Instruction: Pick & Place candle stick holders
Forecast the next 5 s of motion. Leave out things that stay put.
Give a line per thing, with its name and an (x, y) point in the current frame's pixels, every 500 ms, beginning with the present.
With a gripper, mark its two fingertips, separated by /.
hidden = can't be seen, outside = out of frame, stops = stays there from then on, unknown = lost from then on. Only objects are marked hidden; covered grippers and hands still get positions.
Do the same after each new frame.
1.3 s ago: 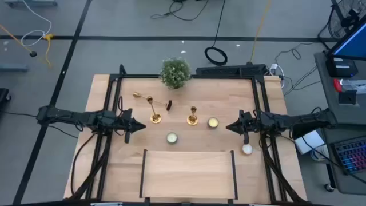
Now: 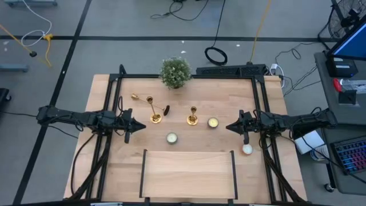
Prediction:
robot's left gripper: (146, 127)/(146, 128) (146, 127)/(146, 128) (146, 127)/(146, 128) (146, 127)/(146, 128) (146, 127)/(146, 128) (147, 123)/(147, 124) (125, 97)/(125, 97) (108, 103)/(108, 103) (134, 118)/(133, 118) (131, 112)/(132, 112) (130, 115)/(130, 116)
robot's right gripper: (226, 128)/(226, 128) (226, 128)/(226, 128) (226, 128)/(226, 128) (226, 122)/(226, 122) (229, 109)/(229, 109) (232, 104)/(232, 104) stops

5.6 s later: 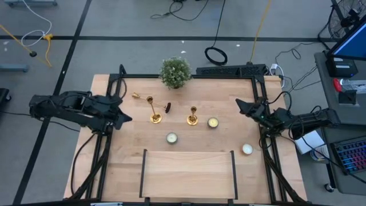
robot's left gripper: (133, 120)/(133, 120) (134, 124)/(135, 124) (135, 125)/(135, 126) (135, 126)/(135, 127) (152, 134)/(152, 134) (135, 133)/(134, 133) (132, 136)/(116, 143) (138, 137)/(126, 146) (136, 119)/(136, 127) (134, 121)/(136, 128) (140, 130)/(143, 137)
robot's right gripper: (234, 102)/(234, 102) (232, 104)/(231, 104) (237, 99)/(234, 99) (234, 97)/(231, 96) (230, 99)/(228, 98) (230, 99)/(227, 98) (229, 99)/(227, 98) (229, 100)/(226, 99) (226, 102)/(224, 101) (225, 101)/(223, 100) (219, 108)/(219, 108)

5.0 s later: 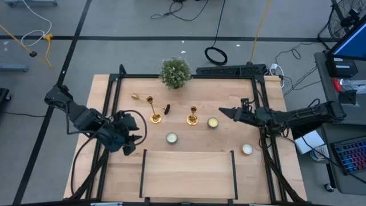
robot's left gripper: (140, 130)/(143, 137) (139, 133)/(142, 140) (140, 132)/(142, 139) (140, 132)/(142, 139) (140, 132)/(142, 139) (140, 130)/(143, 137) (140, 130)/(144, 136) (146, 135)/(150, 140) (158, 142)/(160, 148) (166, 151)/(168, 157) (169, 155)/(171, 162)
robot's right gripper: (219, 108)/(219, 108) (219, 115)/(221, 111) (244, 137)/(250, 135) (248, 146)/(251, 140) (247, 145)/(252, 139) (245, 140)/(251, 136) (252, 139)/(255, 132) (253, 141)/(251, 132) (256, 154)/(252, 142) (249, 154)/(248, 140) (254, 155)/(258, 142)

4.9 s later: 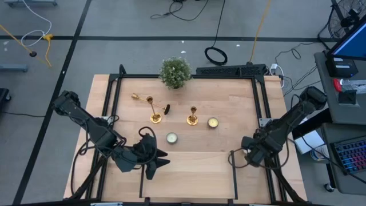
amber glass candle with white wax: (247, 149) (247, 149) hidden hidden hidden hidden hidden (253, 174) (243, 163) (220, 139) (198, 129)
robot's left gripper: (168, 155)/(171, 162) (169, 155)/(171, 162) (169, 155)/(171, 162) (169, 155)/(171, 162) (169, 155)/(171, 161) (169, 154)/(171, 161) (169, 154)/(171, 160) (169, 154)/(171, 160) (171, 154)/(173, 161) (175, 152)/(176, 160) (170, 128)/(171, 139)
robot's right gripper: (252, 154)/(255, 142) (250, 158)/(253, 145) (245, 157)/(249, 144) (244, 156)/(248, 144) (243, 157)/(246, 146) (244, 158)/(247, 148) (254, 168)/(257, 159) (252, 179)/(252, 173) (246, 168)/(239, 169) (220, 134)/(214, 137) (189, 129)/(190, 126)

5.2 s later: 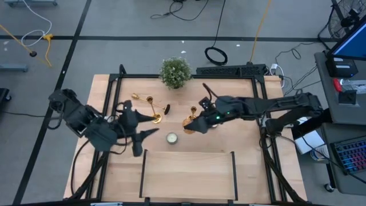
amber glass candle with white wax: (189, 126) (185, 126) (184, 122) (182, 124) hidden hidden hidden hidden hidden (161, 149) (178, 174)
robot's left gripper: (156, 119)/(159, 128) (165, 127)/(167, 137) (170, 117)/(174, 134) (175, 113)/(179, 131) (181, 115)/(183, 133) (182, 115)/(185, 133) (182, 117)/(185, 131) (180, 120)/(183, 133) (170, 126)/(175, 139) (159, 143)/(168, 152) (182, 173)/(189, 183)
robot's right gripper: (184, 127)/(188, 124) (180, 127)/(185, 123) (178, 122)/(184, 119) (175, 124)/(181, 121) (175, 123)/(181, 120) (175, 123)/(181, 120) (175, 124)/(181, 120) (175, 124)/(181, 120) (180, 125)/(187, 119) (191, 128)/(196, 121) (199, 145)/(201, 135)

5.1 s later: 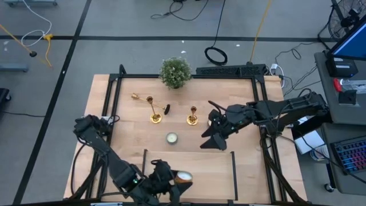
amber glass candle with white wax: (183, 179) (178, 158) (163, 148) (148, 138) (135, 131) (132, 139) (132, 141) (147, 127) (165, 144) (166, 156) (165, 162)
robot's left gripper: (186, 173)/(193, 182) (178, 151)/(187, 161) (165, 152)/(173, 164) (156, 133)/(161, 148) (135, 130)/(138, 144) (126, 150)/(129, 162) (130, 134)/(138, 140) (146, 122)/(155, 126) (165, 139)/(175, 147) (165, 150)/(174, 157) (166, 156)/(175, 165)
robot's right gripper: (200, 147)/(201, 137) (202, 150)/(202, 140) (201, 147)/(201, 137) (195, 135)/(197, 126) (193, 126)/(196, 118) (192, 120)/(196, 113) (192, 119)/(196, 112) (192, 118)/(196, 111) (192, 118)/(196, 112) stops

